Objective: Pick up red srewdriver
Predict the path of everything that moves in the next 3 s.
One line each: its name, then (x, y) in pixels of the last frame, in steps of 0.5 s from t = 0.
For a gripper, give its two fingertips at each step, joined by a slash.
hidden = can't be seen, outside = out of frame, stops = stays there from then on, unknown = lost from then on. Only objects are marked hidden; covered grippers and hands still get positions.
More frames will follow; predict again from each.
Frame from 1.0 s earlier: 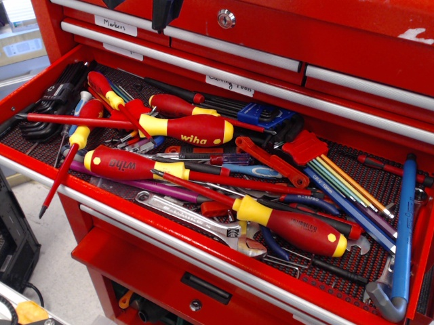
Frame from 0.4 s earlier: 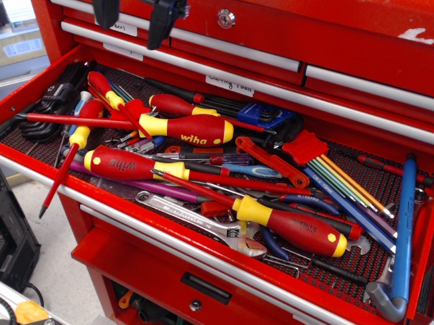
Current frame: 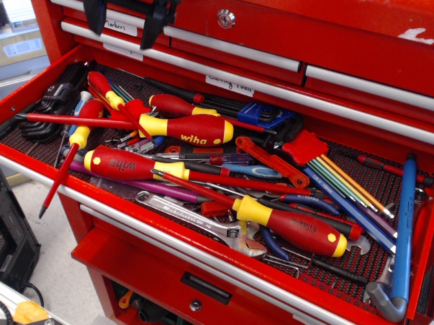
small red and yellow screwdriver: (114, 98) (114, 98) (114, 98) (113, 98) (109, 100) (102, 94) (111, 49)
black robot gripper: (97, 35)/(144, 49) (91, 72)/(138, 75) (79, 91)/(127, 91) (87, 100)/(127, 99) (91, 101)/(116, 99) (92, 94)/(112, 95) (98, 51)/(121, 54)

